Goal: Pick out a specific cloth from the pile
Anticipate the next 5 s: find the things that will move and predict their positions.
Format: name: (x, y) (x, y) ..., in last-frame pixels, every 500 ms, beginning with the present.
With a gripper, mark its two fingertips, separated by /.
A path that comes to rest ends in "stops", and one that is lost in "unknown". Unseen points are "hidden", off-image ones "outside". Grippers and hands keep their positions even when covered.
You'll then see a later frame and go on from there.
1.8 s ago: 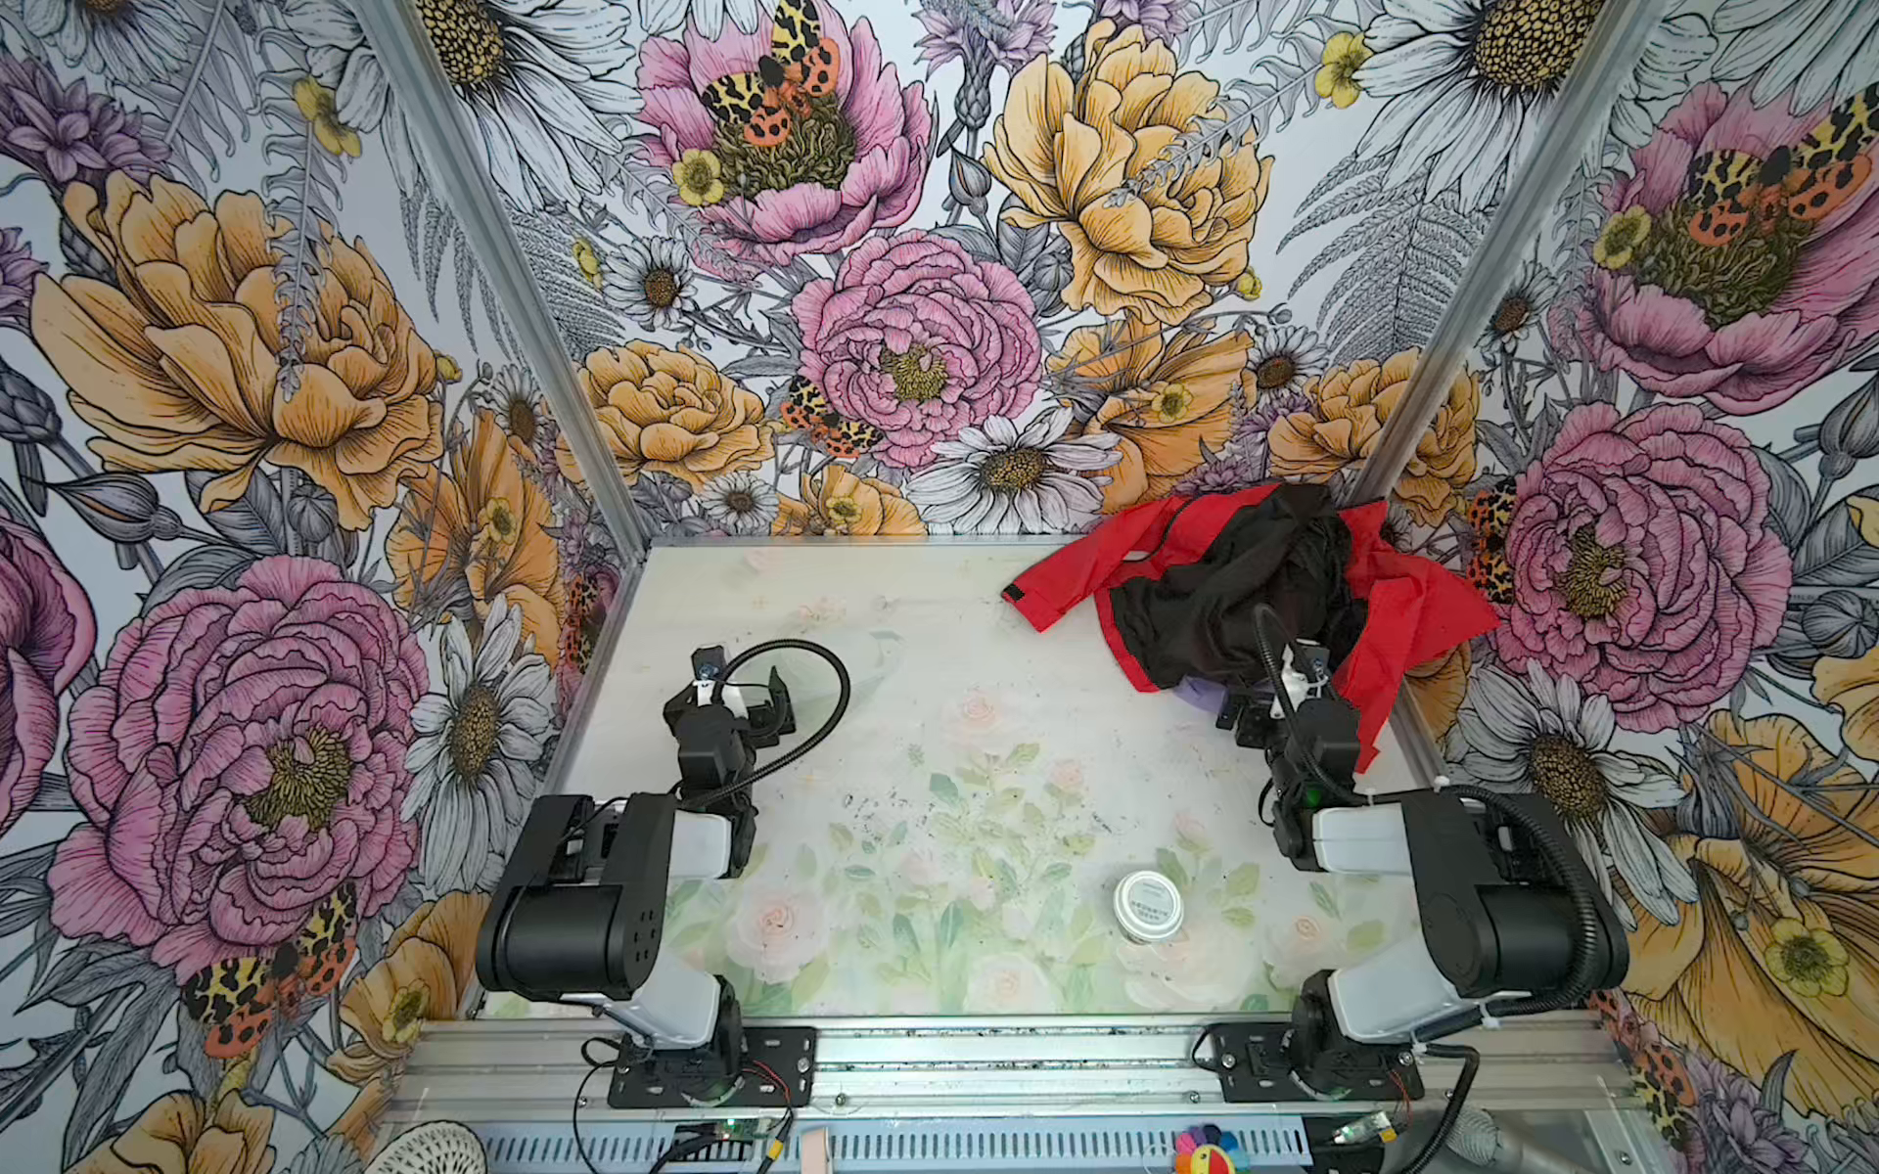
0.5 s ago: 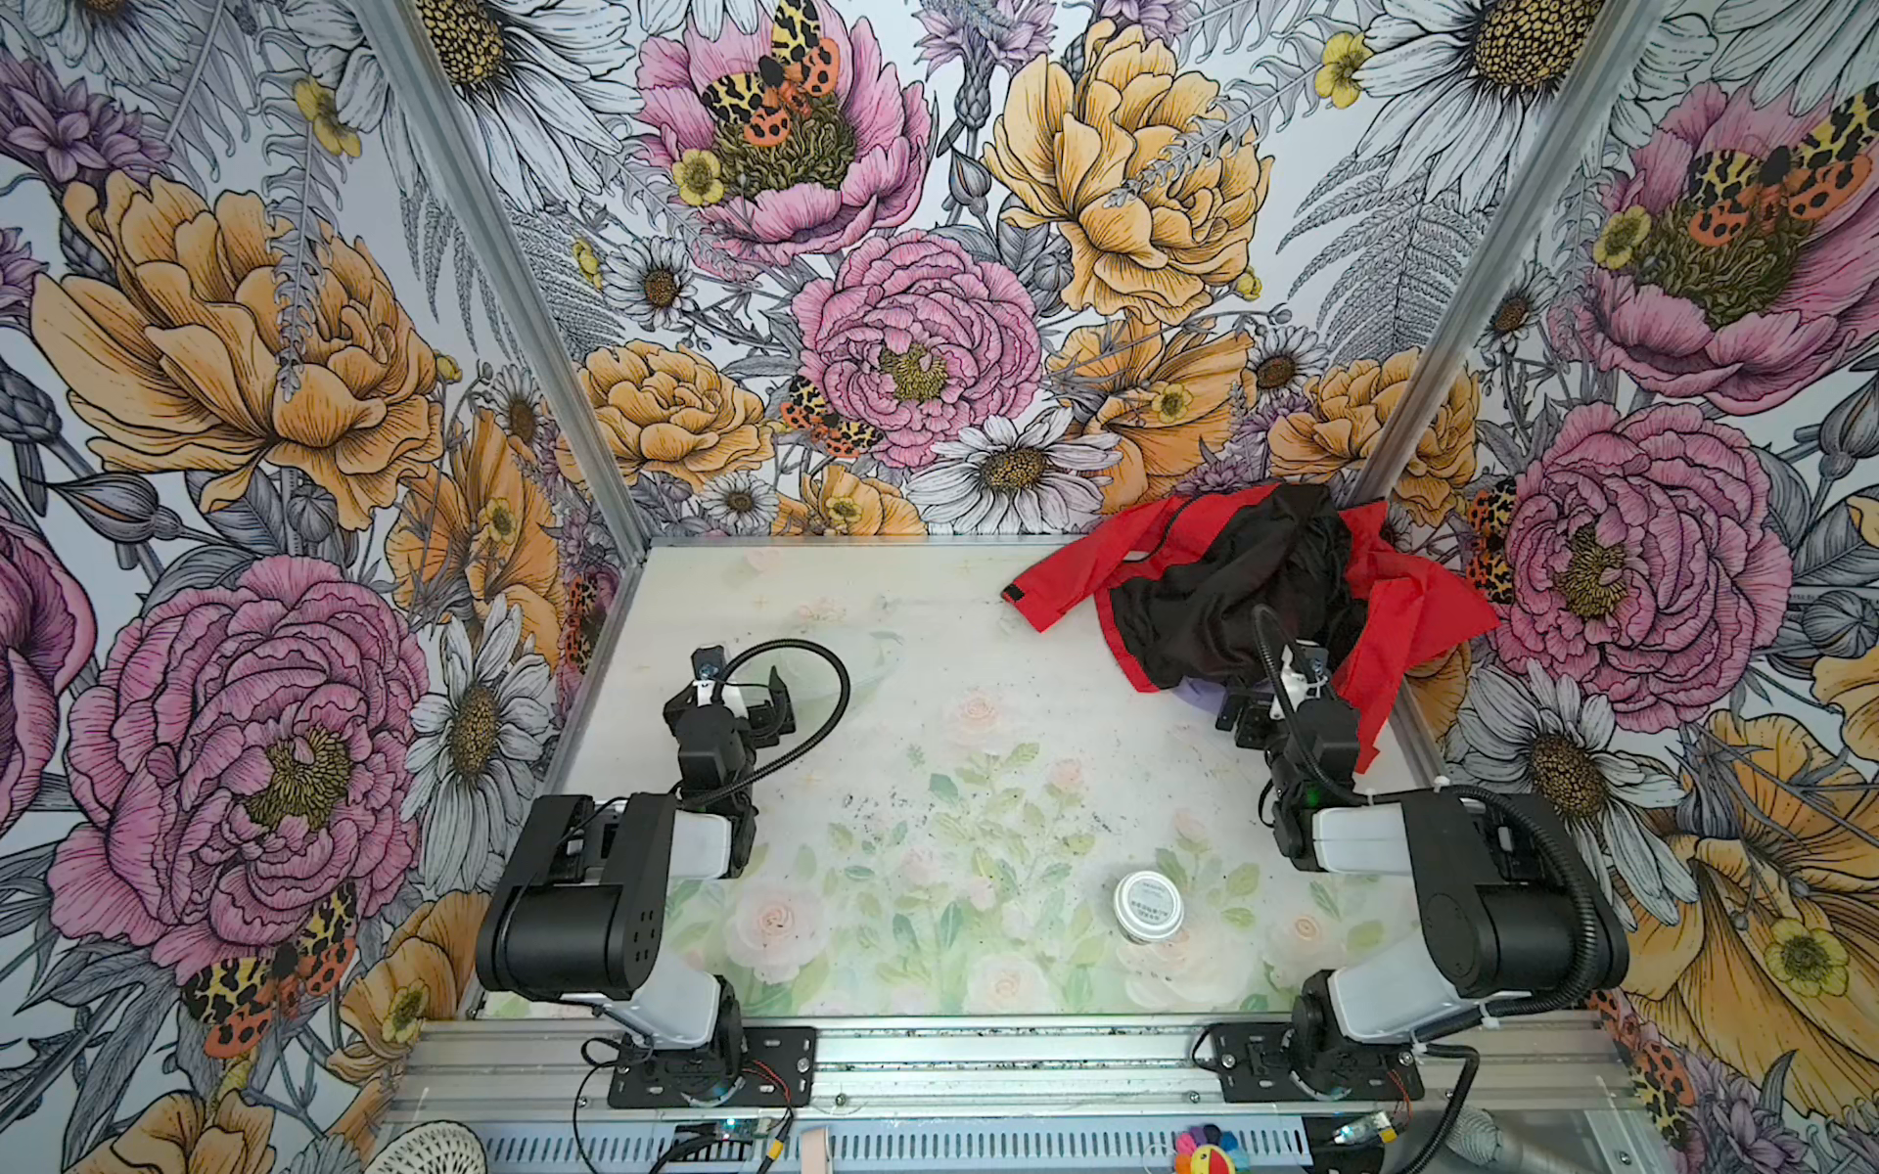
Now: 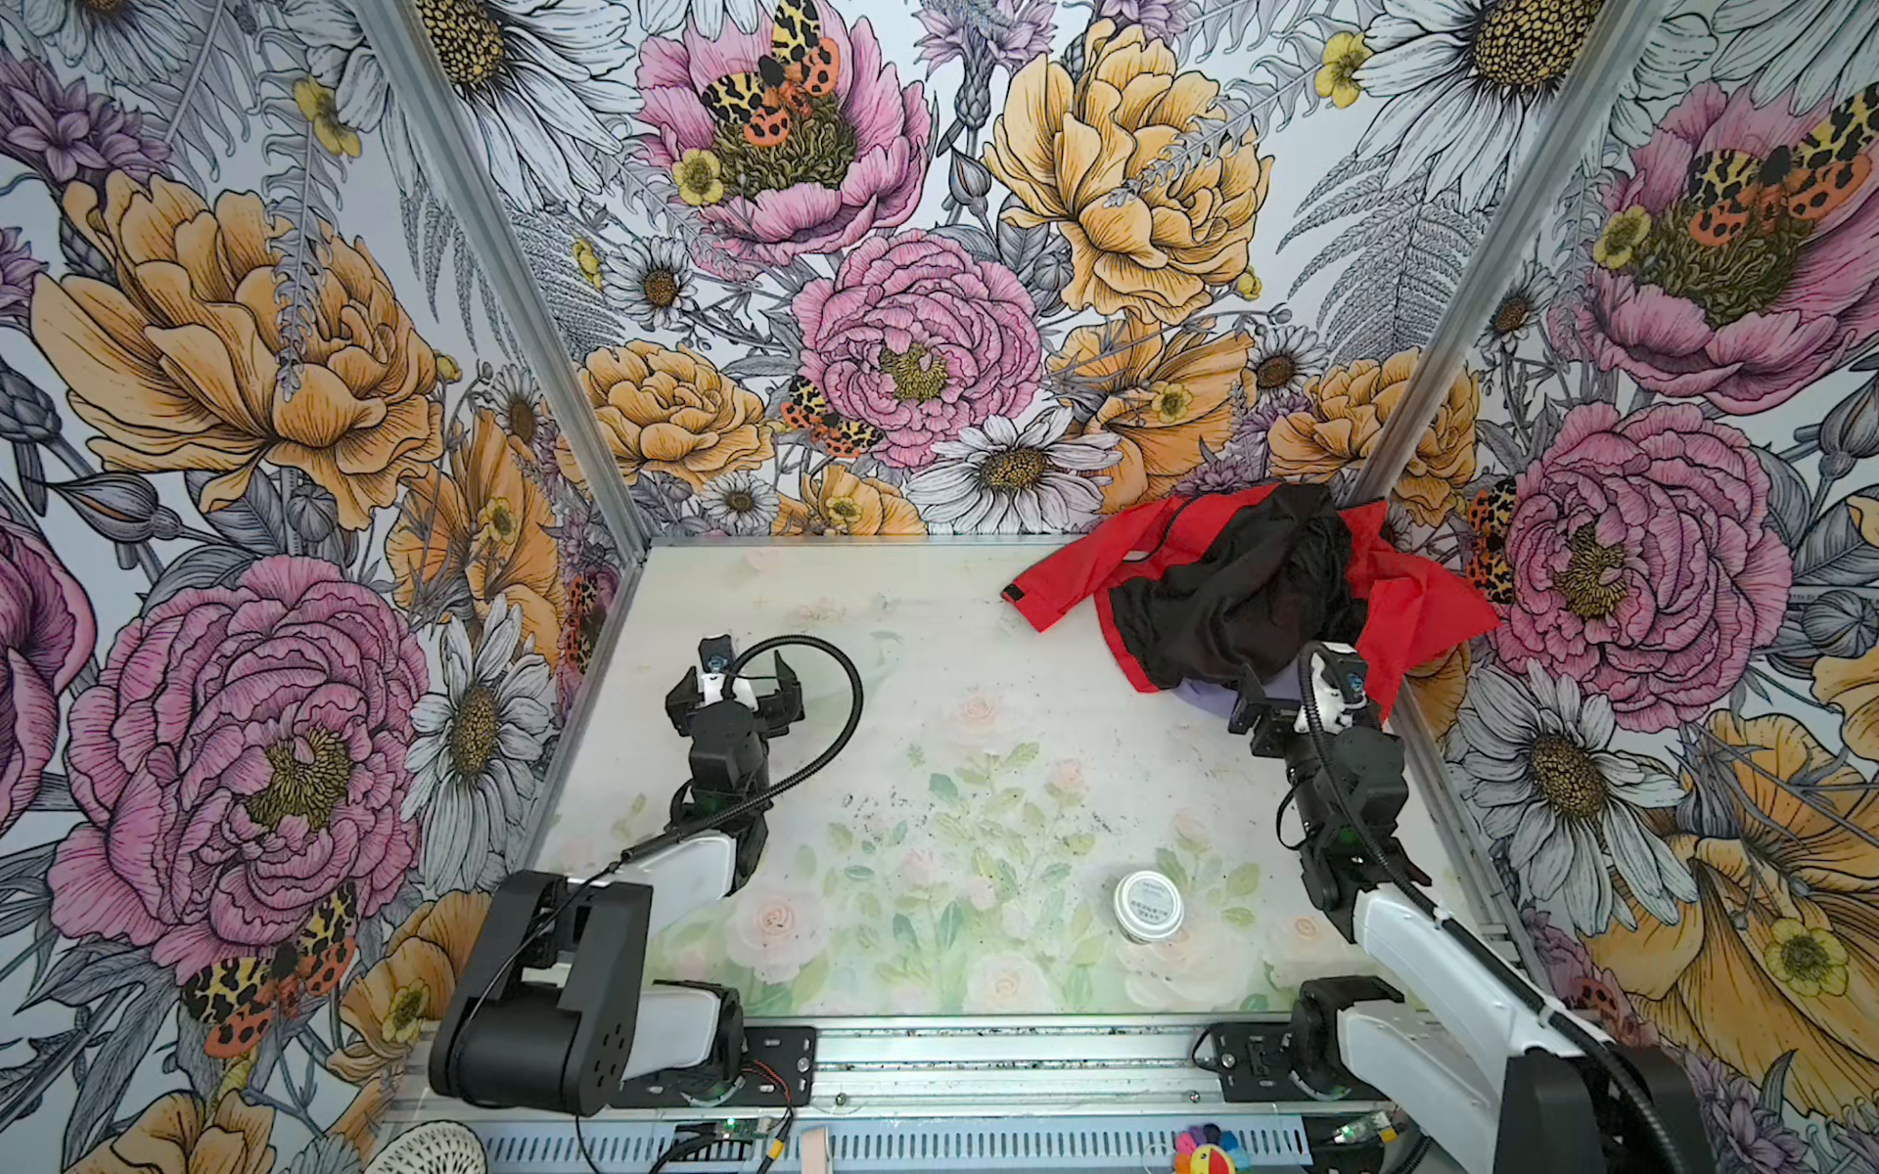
red jacket with black lining: (1256, 593) (1256, 593) (1256, 593) (1255, 593) (1236, 585) (1235, 588) (1239, 596) (1239, 599) (1239, 563) stops
left gripper: (690, 666)/(778, 652) (763, 618)/(853, 616) (824, 629)/(909, 638) (837, 641)/(917, 653) (834, 640)/(913, 652) (834, 640)/(911, 652) (834, 640)/(910, 652) (843, 642)/(920, 656) (958, 638)/(1013, 662) (1074, 629)/(1112, 661) (1156, 627)/(1184, 662)
right gripper: (1242, 690)/(1321, 684) (1273, 617)/(1343, 609) (1320, 610)/(1374, 588) (1341, 631)/(1372, 608) (1311, 584)/(1326, 569) (1203, 587)/(1213, 570) (1166, 624)/(1178, 605) (1192, 630)/(1204, 622) (1240, 542)/(1250, 534) (1257, 515)/(1265, 506) (1259, 509)/(1268, 500)

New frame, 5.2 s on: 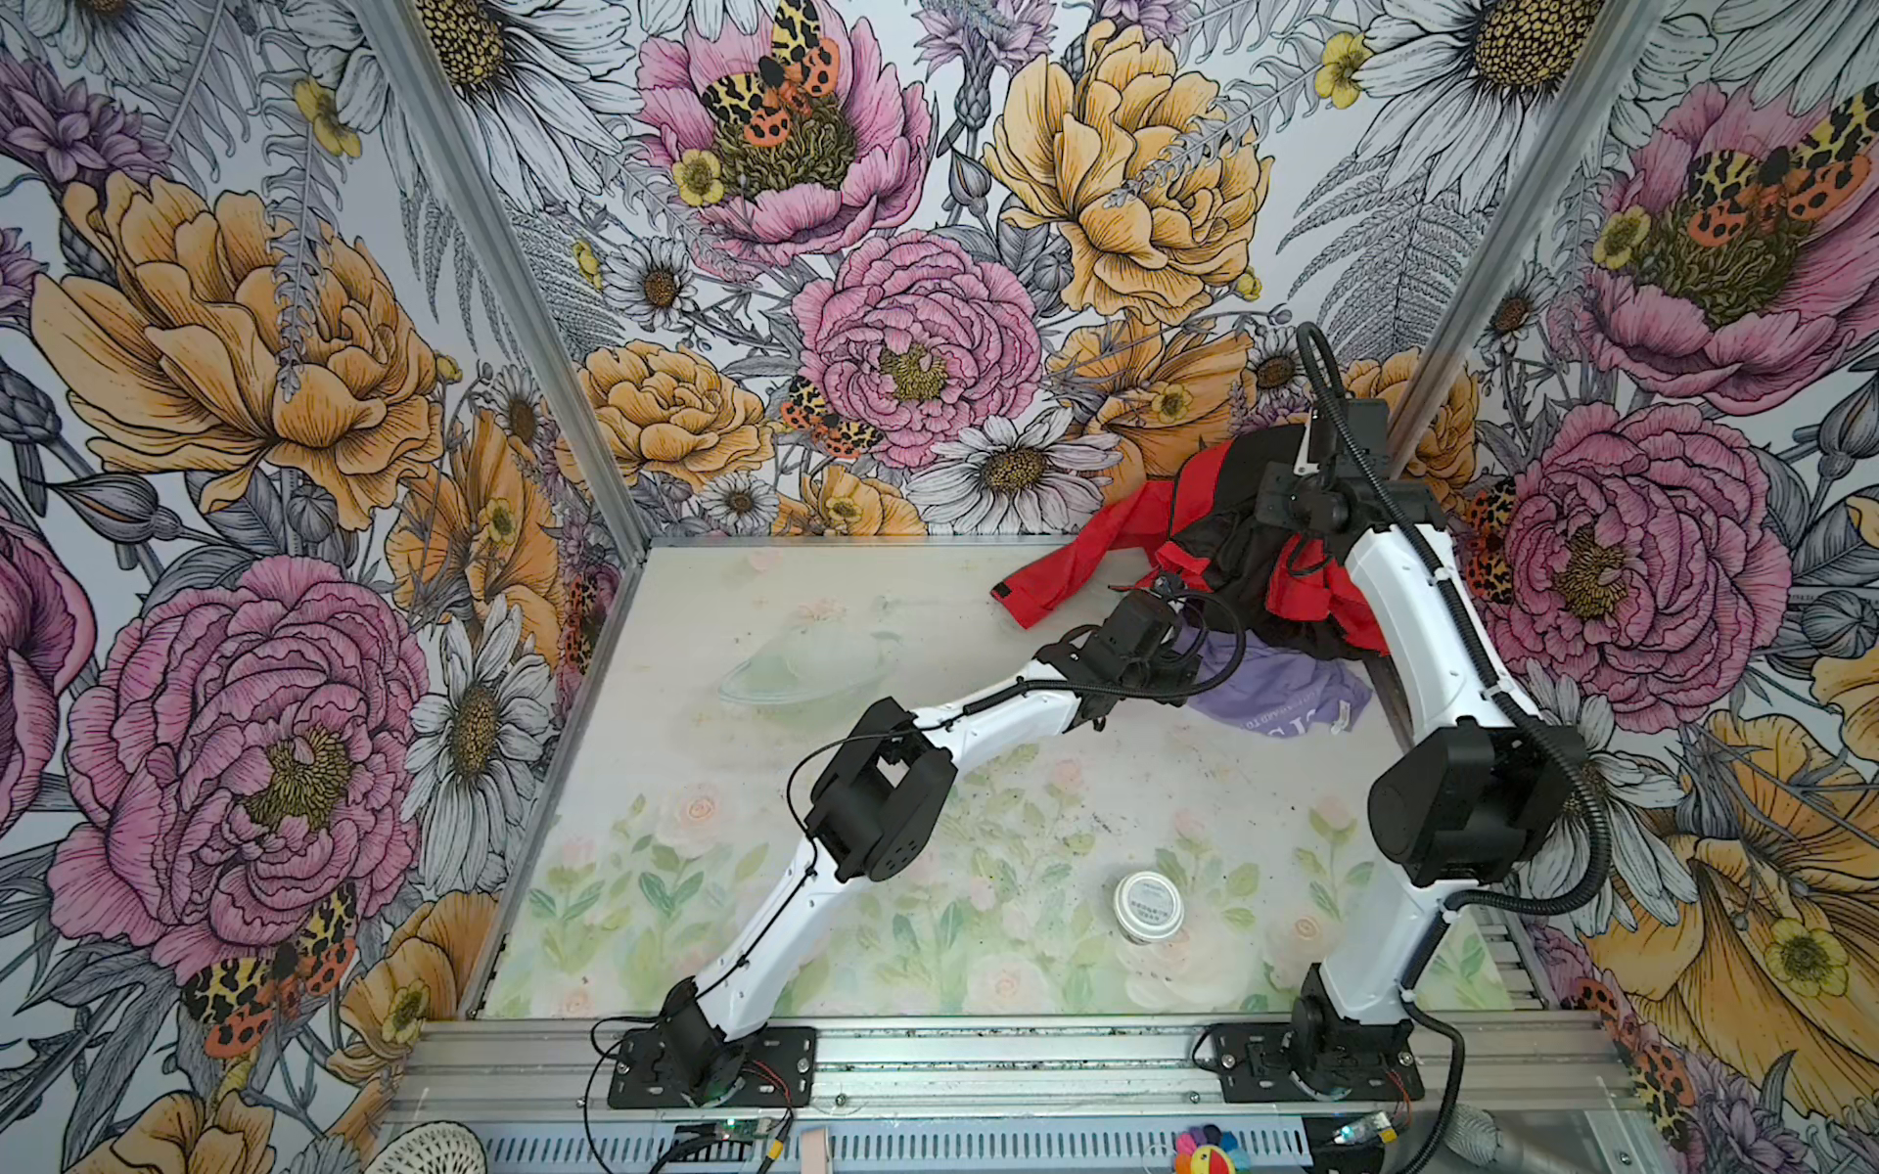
left gripper: (1180, 628)/(1207, 663) (1201, 634)/(1227, 669) (1211, 648)/(1232, 676) (1213, 652)/(1230, 672) (1215, 652)/(1226, 664) (1199, 623)/(1211, 635) (1177, 638)/(1189, 650) (1166, 640)/(1177, 652) (1173, 626)/(1185, 638) (1203, 604)/(1215, 616) (1198, 587)/(1213, 599)
right gripper: (1259, 508)/(1268, 499) (1259, 505)/(1268, 496) (1263, 502)/(1271, 493) (1263, 502)/(1272, 493) (1269, 505)/(1277, 496) (1271, 508)/(1279, 499) (1255, 515)/(1265, 506) (1230, 524)/(1243, 510) (1245, 549)/(1264, 524) (1265, 644)/(1293, 612) (1306, 710)/(1342, 675)

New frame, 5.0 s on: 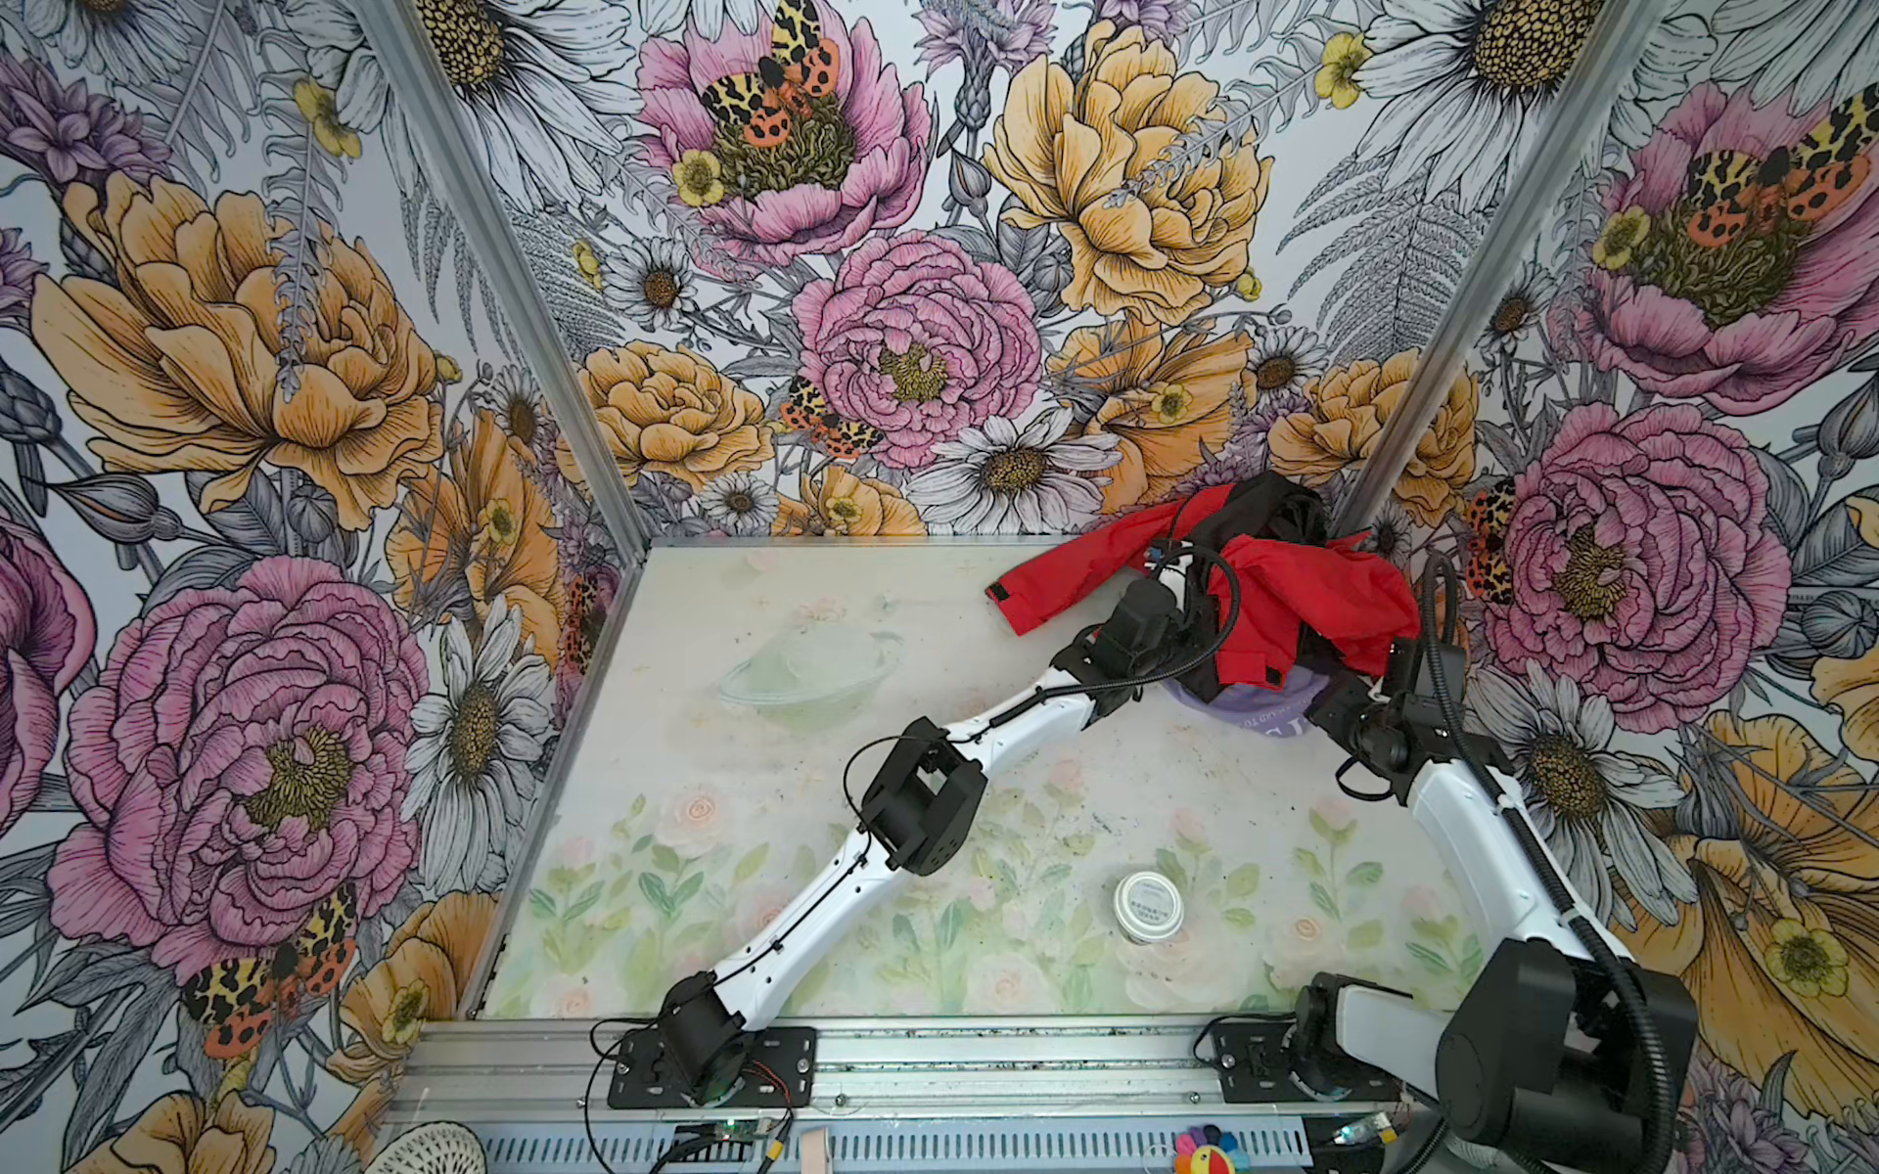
purple cloth: (1251, 666) (1242, 669) (1239, 669) (1220, 670) (1201, 675) (1171, 701) stops
left gripper: (1198, 587)/(1213, 599) (1198, 575)/(1213, 587) (1198, 575)/(1213, 587) (1198, 572)/(1212, 584) (1192, 569)/(1207, 581) (1183, 558)/(1201, 569) (1150, 543)/(1176, 564) (1094, 584)/(1126, 616) (1120, 661)/(1152, 696) (1142, 700)/(1166, 734) (1152, 704)/(1164, 720)
right gripper: (1306, 710)/(1342, 675) (1295, 707)/(1333, 681) (1286, 699)/(1321, 672) (1250, 689)/(1273, 668) (1195, 675)/(1213, 657) (1154, 690)/(1180, 660) (1197, 662)/(1229, 630) (1185, 608)/(1211, 580) (1167, 618)/(1184, 601) (1184, 605)/(1198, 593) (1198, 593)/(1210, 581)

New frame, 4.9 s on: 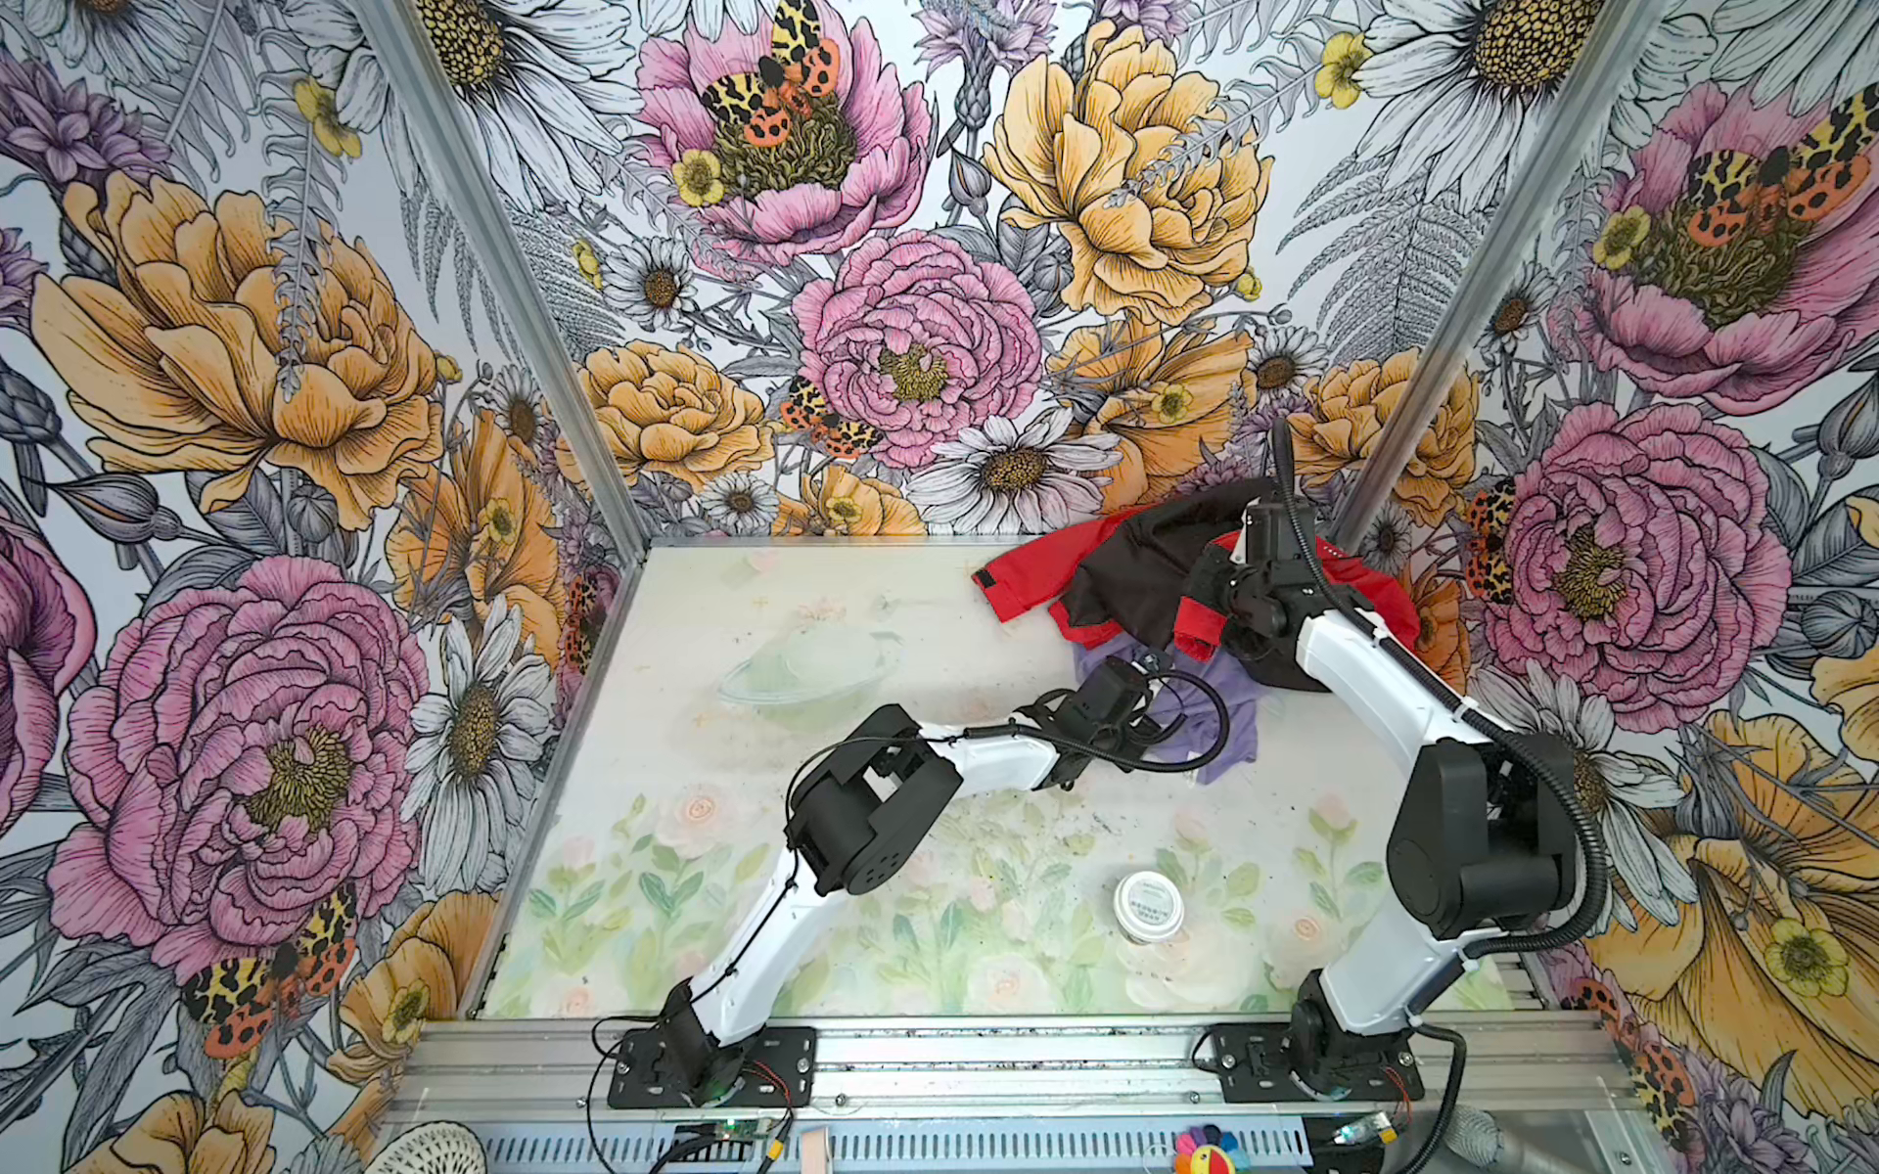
purple cloth: (1171, 707) (1163, 704) (1135, 702) (1100, 695) (1043, 693) (973, 693) (910, 695) (866, 696) (829, 695) (770, 693) (743, 699)
left gripper: (1154, 707)/(1166, 725) (1145, 690)/(1157, 701) (1105, 673)/(1117, 683) (1055, 656)/(1067, 665) (981, 639)/(993, 648) (900, 631)/(911, 637) (833, 633)/(844, 639) (782, 631)/(794, 636) (740, 623)/(753, 628) (701, 606)/(722, 610) (677, 588)/(751, 585)
right gripper: (1198, 593)/(1210, 581) (1198, 593)/(1210, 581) (1202, 599)/(1214, 587) (1204, 605)/(1216, 593) (1205, 605)/(1217, 593) (1179, 611)/(1191, 599) (1169, 622)/(1181, 610) (1159, 626)/(1171, 615) (1147, 629)/(1159, 617) stops

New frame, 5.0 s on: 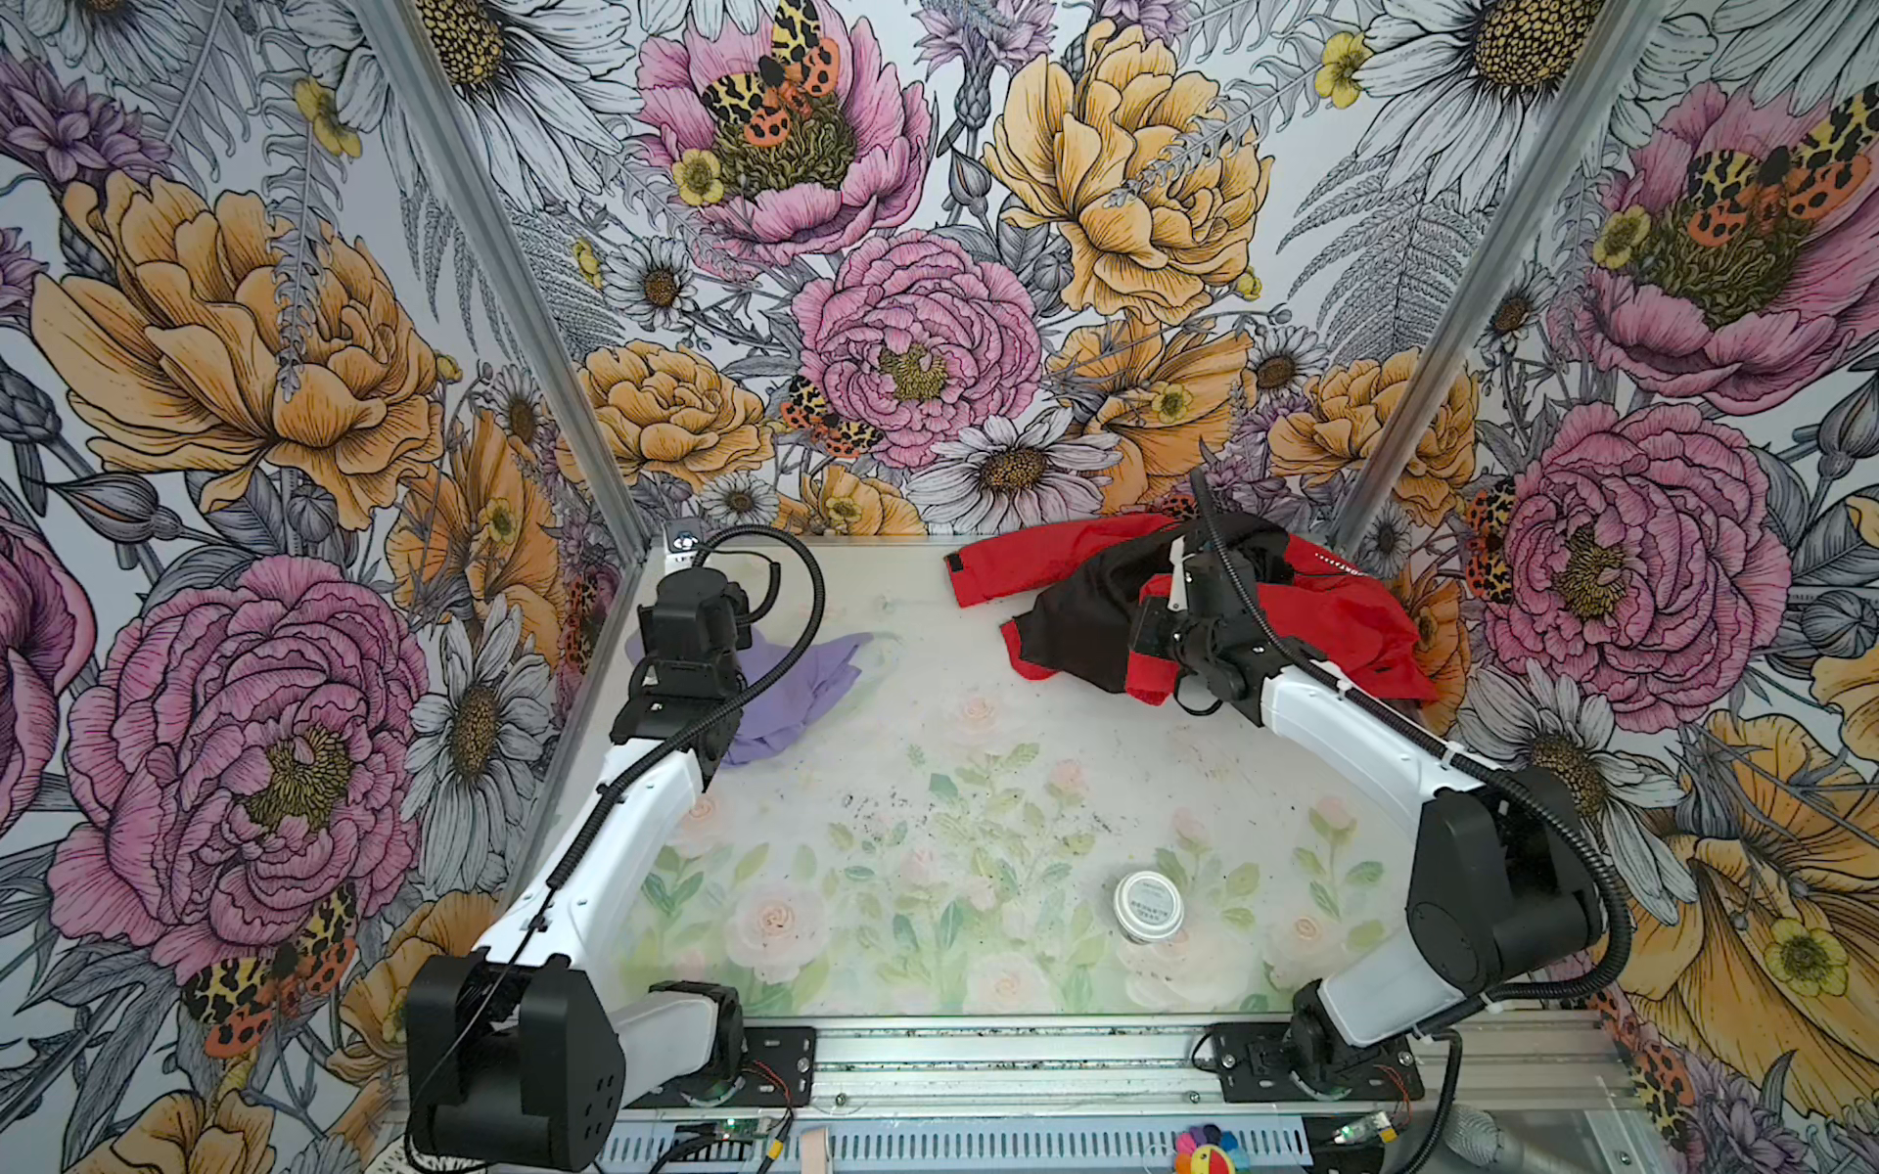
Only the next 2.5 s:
left gripper: (672, 590)/(746, 587) (738, 568)/(823, 562) (693, 577)/(789, 565) (669, 641)/(764, 627) (668, 697)/(758, 682) (675, 699)/(763, 684)
right gripper: (1136, 637)/(1148, 613) (1136, 631)/(1162, 594) (1132, 601)/(1193, 584) (1188, 644)/(1261, 638) (1236, 693)/(1309, 689) (1230, 693)/(1303, 687)

